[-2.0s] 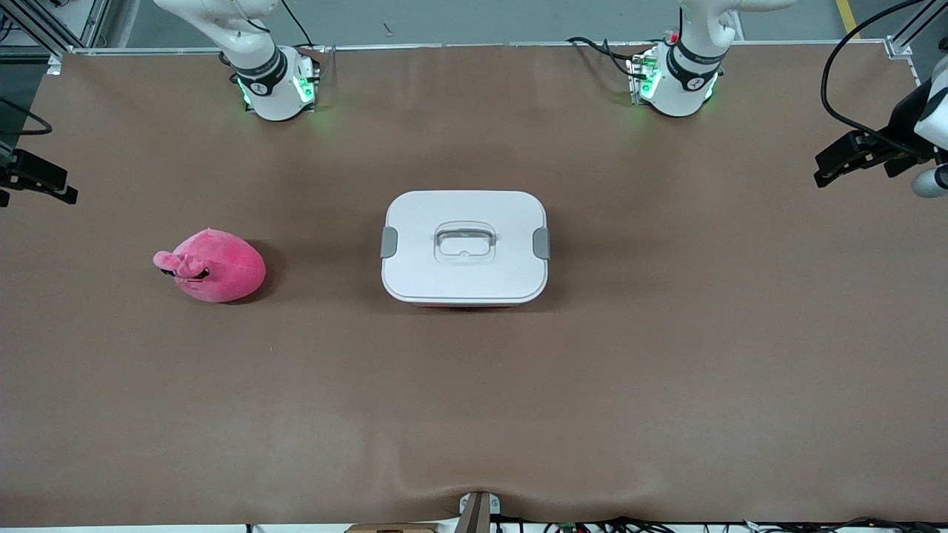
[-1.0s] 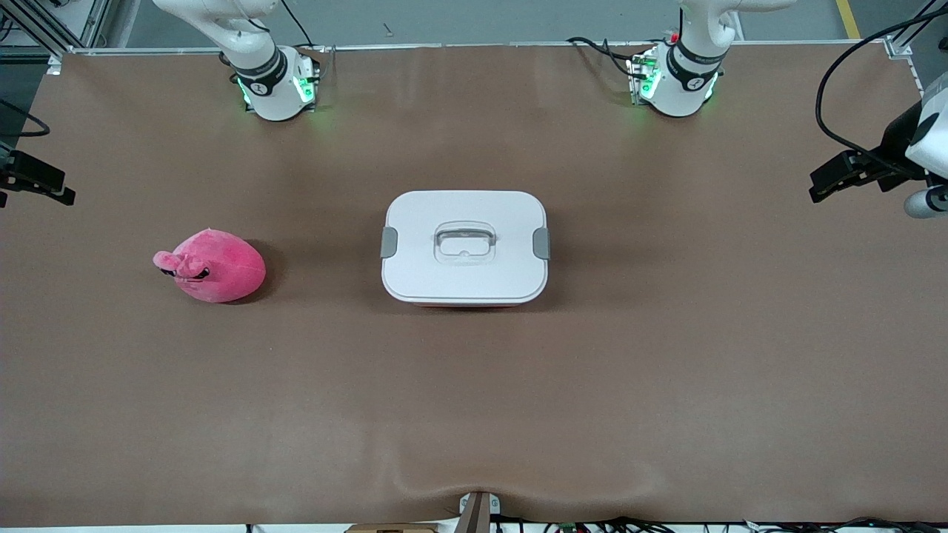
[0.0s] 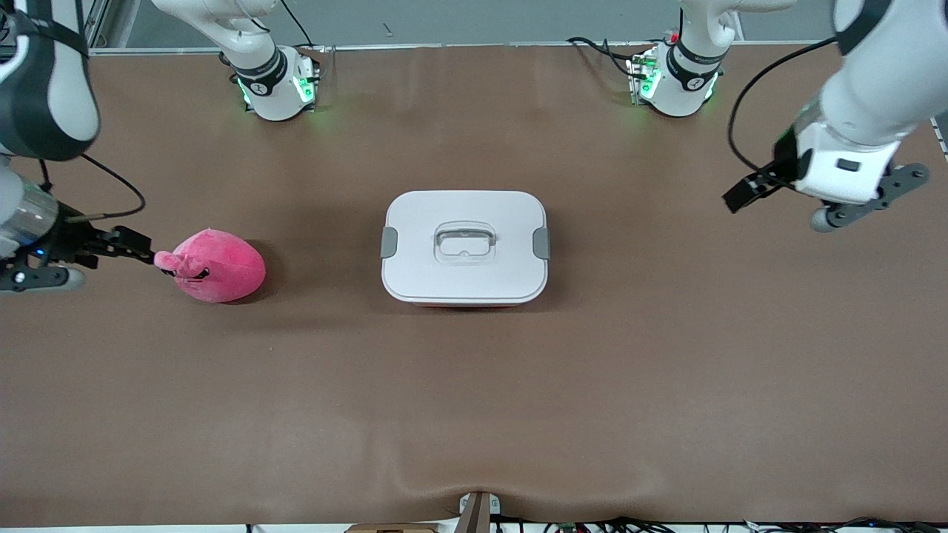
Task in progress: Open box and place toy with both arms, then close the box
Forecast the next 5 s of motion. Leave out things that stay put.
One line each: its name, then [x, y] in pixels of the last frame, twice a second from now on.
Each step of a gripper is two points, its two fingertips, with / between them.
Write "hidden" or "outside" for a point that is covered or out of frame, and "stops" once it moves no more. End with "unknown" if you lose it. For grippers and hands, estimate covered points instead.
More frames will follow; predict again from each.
pink plush toy: [215, 266] [215, 266] [215, 266] [214, 267] [206, 268] [197, 269] [181, 262] [170, 260] [171, 261] [180, 261] [205, 261]
white box lid with handle: [465, 246] [465, 246] [465, 246] [465, 246] [465, 246] [465, 246] [465, 246] [465, 246] [466, 245] [467, 243] [493, 243]
robot's left gripper: [733, 208]/[783, 181] [636, 223]/[673, 187] [548, 233]/[568, 199] [495, 236]/[506, 207] [480, 245]/[482, 219] [473, 246]/[475, 223] [471, 242]/[472, 227] [472, 238]/[472, 233] [471, 237]/[471, 234] [470, 238]/[470, 235] [477, 228]/[477, 226]
robot's right gripper: [96, 263]/[149, 259] [146, 279]/[191, 276] [163, 267]/[199, 265] [175, 266]/[192, 265] [180, 267]/[182, 267] [158, 262]/[159, 262] [125, 248]/[127, 247] [117, 245]/[119, 244] [111, 241]/[113, 240] [124, 240]/[127, 239] [141, 237]/[143, 237]

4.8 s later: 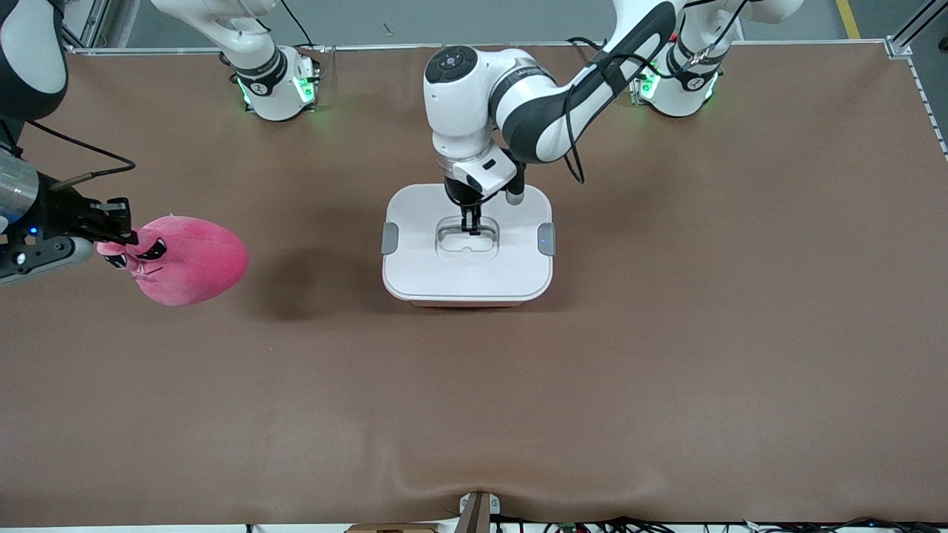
pink plush toy: [185, 261] [242, 263] [298, 265] [355, 266] [416, 238] [418, 243] [420, 248] [431, 250] [452, 250] [473, 250] [476, 250]
white box lid with handle: [468, 241] [540, 245] [612, 249] [684, 253] [757, 247] [763, 246] [770, 245] [770, 243] [765, 241] [759, 239] [749, 236]
robot's left gripper: [474, 233]/[474, 230] [500, 227]/[500, 224] [592, 236]/[593, 232] [700, 254]/[702, 251] [775, 255]/[777, 252] [788, 255]/[791, 253] [792, 254]/[795, 252] [786, 253]/[789, 251] [777, 251]/[780, 249] [774, 250]/[777, 248] [768, 247]/[771, 245]
robot's right gripper: [132, 240]/[134, 239] [174, 228]/[175, 226] [259, 222]/[260, 220] [345, 225]/[346, 223] [407, 205]/[407, 203] [416, 216]/[416, 215] [408, 219]/[407, 218] [404, 213]/[403, 211] [401, 210]/[401, 209] [403, 225]/[393, 198] [353, 262]/[345, 215]

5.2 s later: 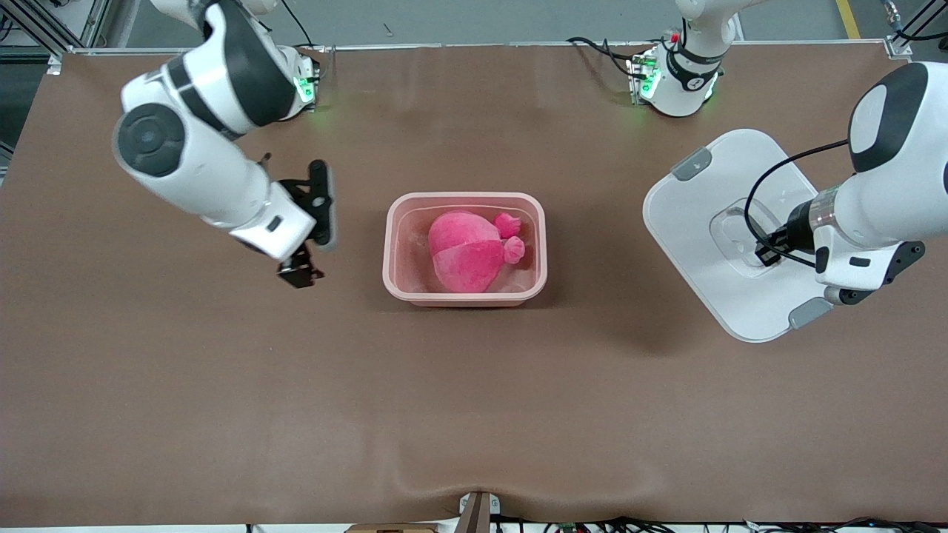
white box lid with handle: [745, 234] [729, 232] [676, 232] [614, 242] [543, 257] [491, 268] [470, 254] [467, 247] stops
robot's left gripper: [763, 246]/[766, 243] [747, 242]/[750, 240] [692, 239]/[694, 236] [630, 242]/[631, 239] [554, 255]/[555, 251] [504, 262]/[504, 259] [478, 243]/[478, 240] [475, 237]/[475, 234] stops
robot's right gripper: [318, 274]/[316, 225] [217, 288]/[231, 236] [125, 287]/[167, 244] [95, 261]/[150, 233] [45, 246]/[103, 241] [32, 231]/[89, 237] [20, 234]/[77, 240] [36, 234]/[90, 239] stops

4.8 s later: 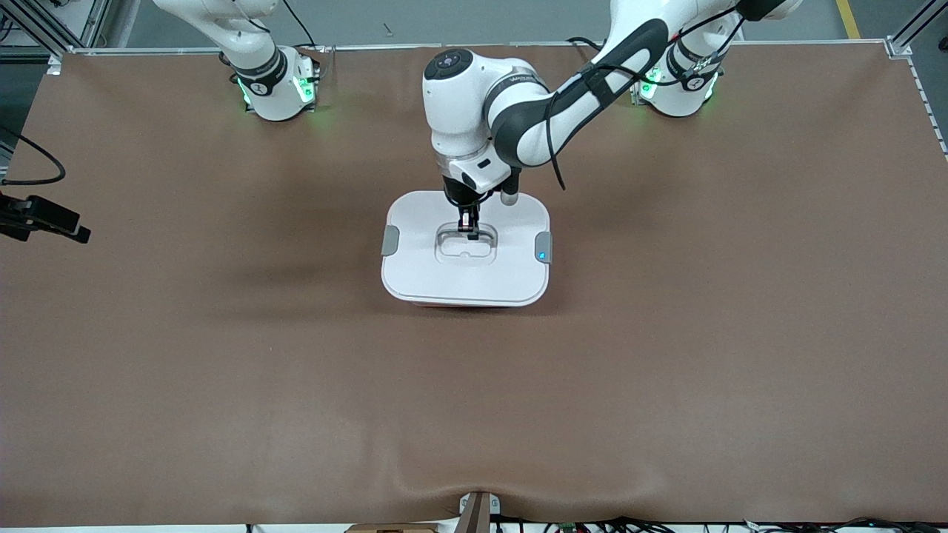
robot's left gripper: [473, 238]/[473, 235] [470, 237]/[471, 234] [472, 237]/[472, 235] [483, 240]/[483, 235] [484, 250]/[489, 223] [523, 240]/[529, 200] [616, 262]/[636, 217] [702, 266]/[739, 229] [802, 258]/[855, 238] [833, 235]/[895, 220] [801, 202]/[868, 188]

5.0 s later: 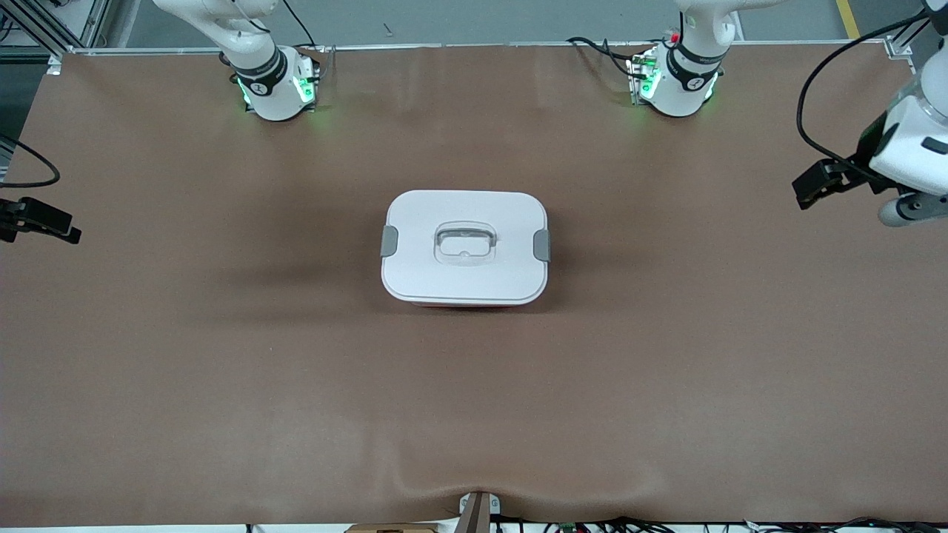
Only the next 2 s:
robot's left gripper: [803, 204]/[870, 190] [784, 169]/[851, 160] [783, 174]/[847, 172] [783, 192]/[843, 191] [787, 195]/[849, 194]

